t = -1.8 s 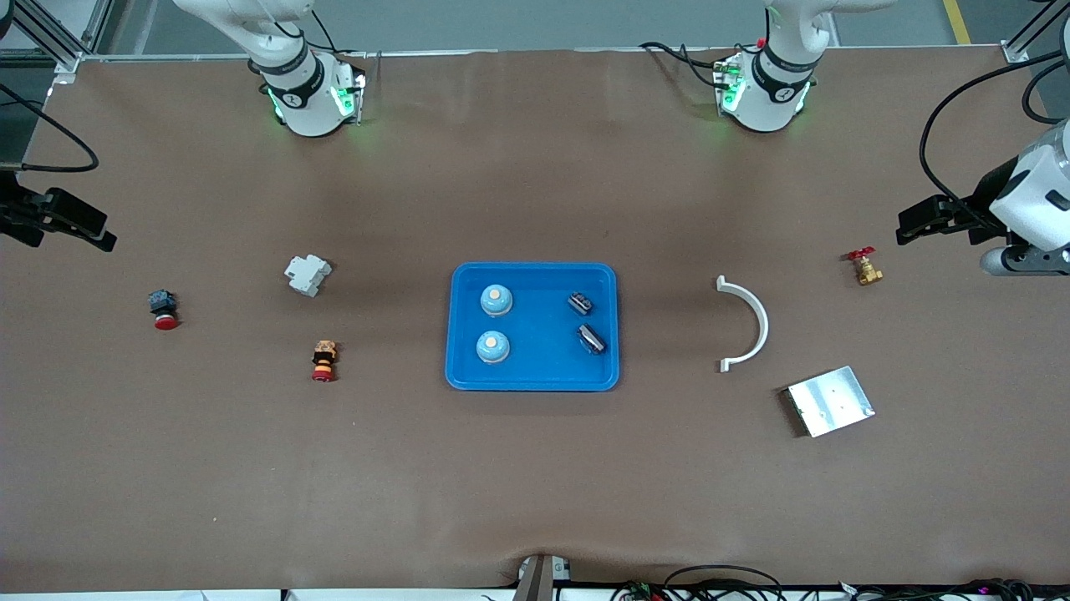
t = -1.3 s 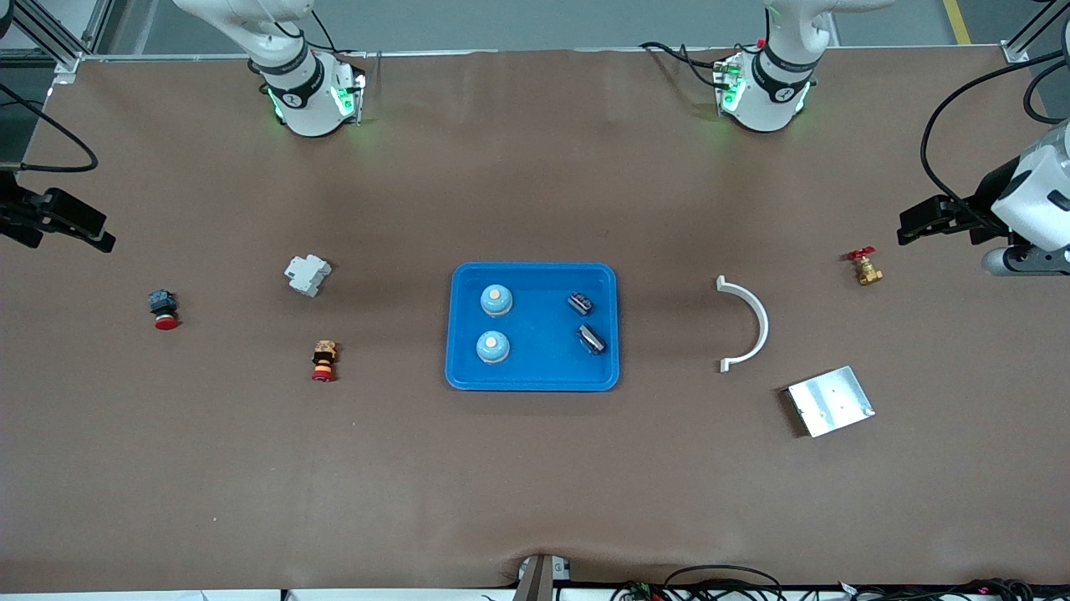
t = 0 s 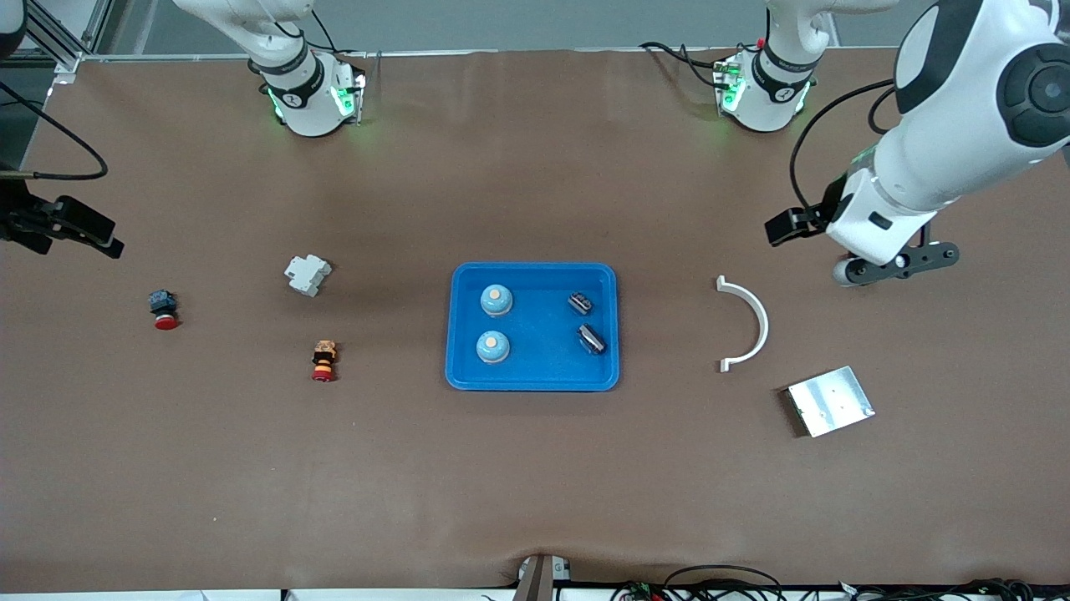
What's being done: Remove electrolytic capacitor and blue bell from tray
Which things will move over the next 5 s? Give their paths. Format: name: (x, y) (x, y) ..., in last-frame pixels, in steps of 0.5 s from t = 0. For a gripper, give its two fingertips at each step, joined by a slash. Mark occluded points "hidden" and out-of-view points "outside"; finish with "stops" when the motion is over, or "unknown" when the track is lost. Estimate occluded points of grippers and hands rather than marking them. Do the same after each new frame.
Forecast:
robot's left gripper: (772, 241)/(831, 229) (713, 247)/(764, 224) (650, 284)/(696, 259) (621, 318)/(656, 283) (600, 331)/(630, 295) (585, 341)/(613, 307) (583, 346)/(610, 313) (574, 354)/(600, 320) (571, 354)/(597, 322) (572, 356)/(597, 325) (578, 350)/(587, 338)
robot's right gripper: (53, 250)/(120, 253) (63, 263)/(128, 267) (151, 234)/(213, 242) (249, 226)/(304, 237) (355, 212)/(406, 226) (411, 218)/(458, 236) (425, 245)/(469, 262) (457, 264)/(497, 283) (472, 282)/(509, 301) (475, 290)/(511, 309) (476, 290)/(513, 308)

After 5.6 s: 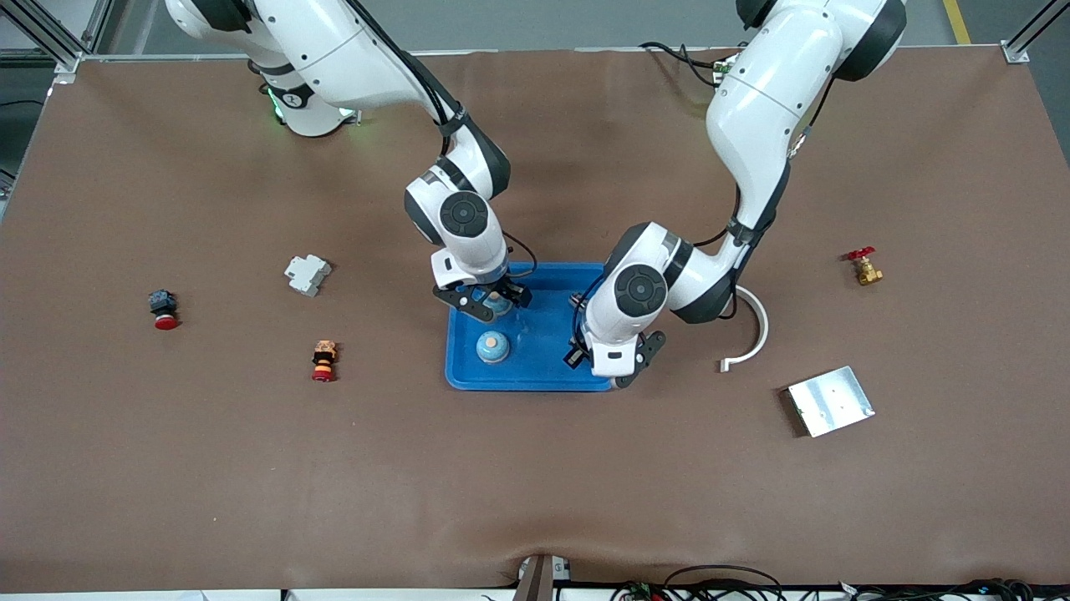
blue bell: (497, 299) (497, 299) (496, 299) (480, 298) (422, 289) (347, 279) (284, 268) (240, 256) (218, 249) stops
black electrolytic capacitor: hidden (596, 335) (647, 316) (731, 287) (794, 290) (815, 302) (802, 308) (793, 313) stops
robot's left gripper: (575, 355)/(585, 343) (604, 333)/(618, 323) (652, 316)/(667, 309) (738, 291)/(755, 288) (798, 288)/(815, 288) (806, 309)/(822, 309) (795, 315)/(811, 315) (788, 317)/(803, 317) (785, 320)/(800, 321) (785, 321)/(801, 322) (776, 320)/(814, 322)
robot's right gripper: (481, 285)/(517, 303) (485, 290)/(516, 305) (488, 294)/(512, 306) (466, 292)/(493, 303) (404, 283)/(435, 292) (329, 271)/(362, 276) (269, 263)/(302, 264) (217, 247)/(248, 245) (203, 245)/(233, 242) (188, 249)/(216, 244) (198, 251)/(225, 247)

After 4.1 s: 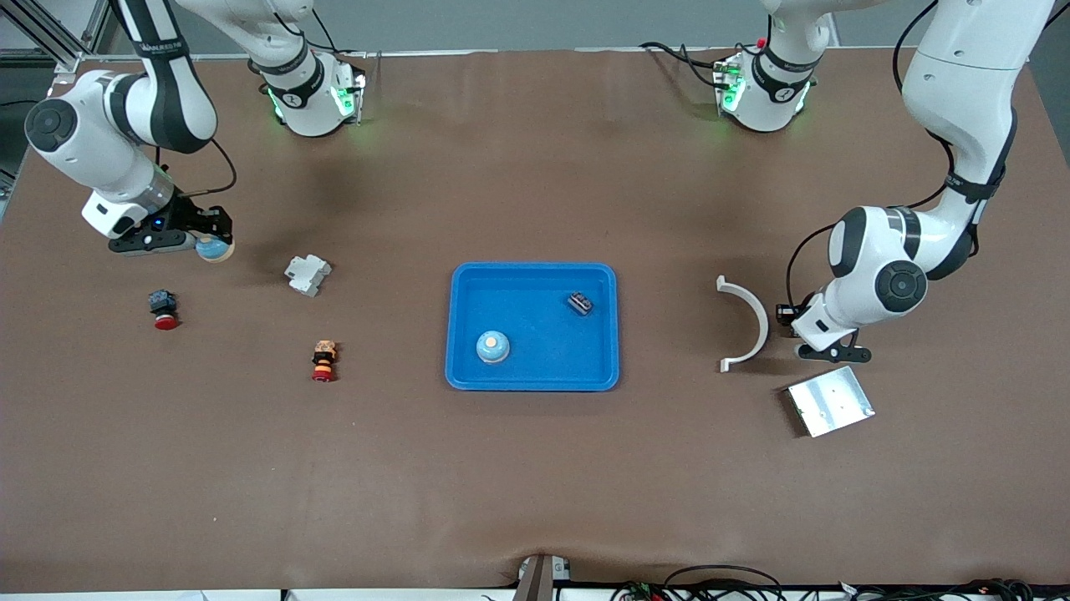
robot's left gripper: (785, 321)/(800, 321) (784, 321)/(802, 322) (774, 320)/(817, 322) (780, 323)/(824, 325) (803, 316)/(850, 317) (796, 313)/(845, 305) (751, 311)/(799, 296) (691, 302)/(737, 280) (643, 295)/(687, 269) (605, 296)/(645, 267) (575, 301)/(615, 273)
robot's right gripper: (198, 244)/(227, 240) (190, 251)/(218, 247) (198, 251)/(225, 247) (200, 256)/(227, 252) (198, 256)/(229, 251) (191, 257)/(232, 251) (189, 257)/(230, 249) (187, 252)/(230, 244) (175, 248)/(221, 241) stops

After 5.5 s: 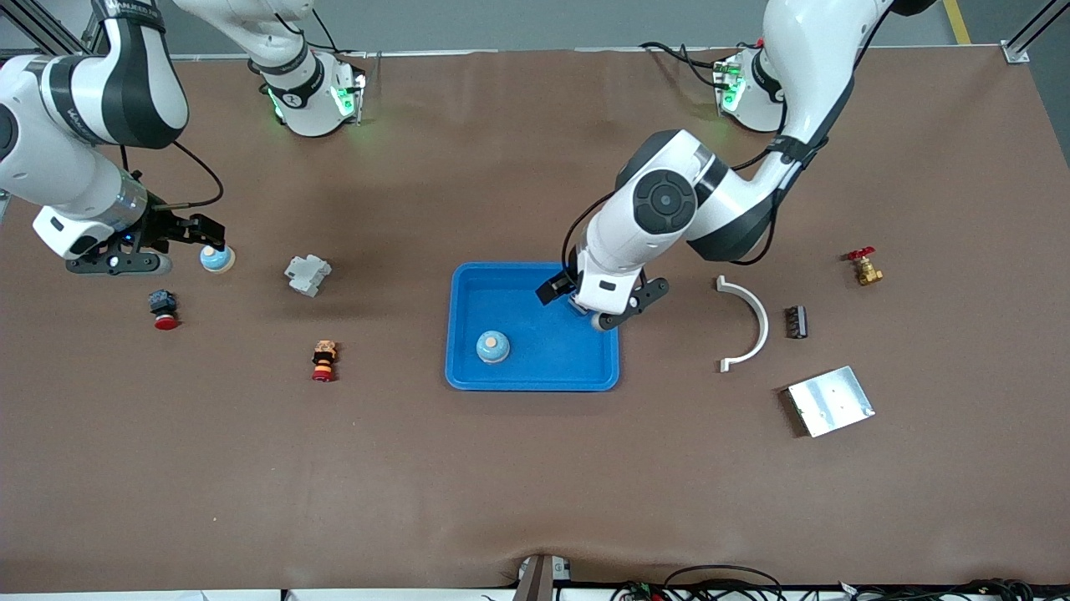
robot's left gripper: (548, 297)/(588, 272) (545, 306)/(582, 280) (535, 313)/(571, 286) (542, 318)/(578, 295) (551, 318)/(589, 298) (561, 307)/(598, 287) (562, 303)/(597, 280) (559, 301)/(593, 278) (561, 301)/(588, 282) (567, 299)/(579, 290) (570, 302)/(583, 293)
robot's right gripper: (169, 248)/(220, 246) (169, 249)/(221, 248) (167, 250)/(220, 251) (162, 249)/(215, 254) (163, 248)/(216, 254) (180, 247)/(232, 254) (206, 233)/(257, 244) (250, 232)/(298, 246) (292, 241)/(340, 257) (349, 250)/(394, 268) (418, 264)/(458, 285)

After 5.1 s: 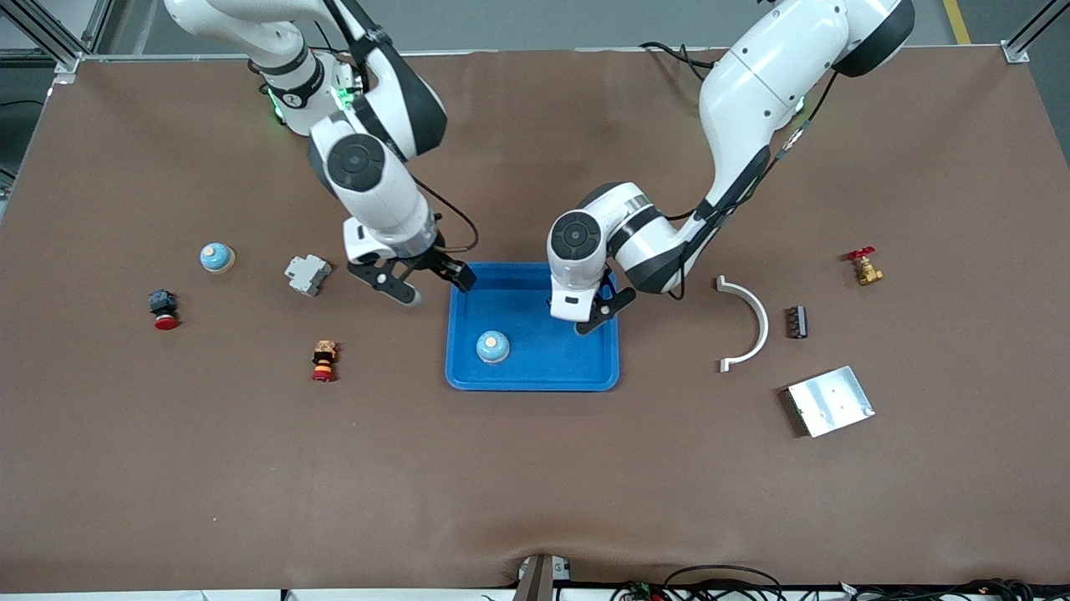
black electrolytic capacitor: hidden hidden (679, 289) (695, 288) (712, 289) (717, 290) (711, 292) (713, 303) (713, 311) stops
robot's left gripper: (572, 302)/(585, 293) (601, 293)/(615, 284) (662, 288)/(679, 281) (715, 286)/(732, 280) (731, 288)/(748, 283) (722, 291)/(738, 287) (717, 292)/(733, 289) (723, 307)/(739, 305) (717, 313)/(733, 312) stops
robot's right gripper: (425, 266)/(464, 287) (456, 288)/(494, 310) (460, 295)/(498, 317) (459, 298)/(498, 320) (462, 307)/(500, 328) (470, 322)/(507, 343) (471, 339)/(507, 360) (474, 338)/(510, 359) (479, 339)/(511, 356) (484, 342)/(510, 356) (475, 333)/(503, 349)

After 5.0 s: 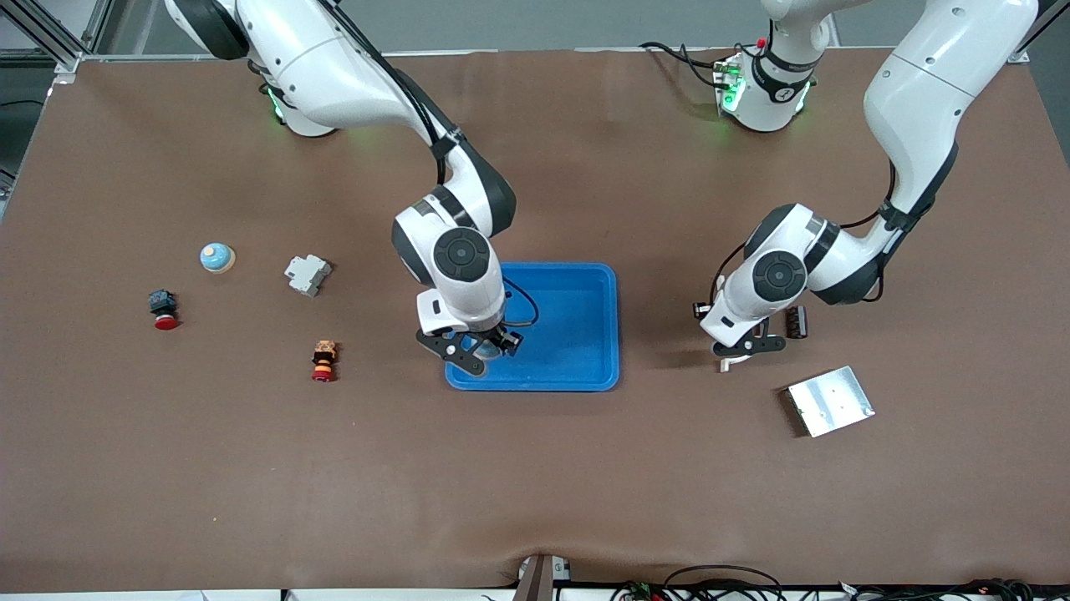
blue bell: (488, 344) (445, 353) (388, 362) (340, 364) (319, 364) (315, 364) (299, 369) (283, 372) (266, 374) (256, 370) (259, 356)
robot's left gripper: (710, 316)/(728, 314) (704, 319)/(747, 314) (734, 325)/(781, 316) (773, 335)/(822, 321) (806, 342)/(856, 330) (828, 334)/(881, 332) (847, 321)/(901, 326) (858, 307)/(916, 311) (877, 298)/(940, 301) (892, 302)/(956, 304) (887, 302)/(951, 305)
robot's right gripper: (476, 333)/(503, 349) (422, 345)/(454, 359) (374, 354)/(408, 364) (323, 356)/(358, 362) (305, 358)/(339, 362) (299, 360)/(333, 363) (286, 366)/(319, 367) (264, 373)/(297, 371) (247, 380)/(280, 376) (238, 370)/(269, 364) (242, 350)/(271, 344)

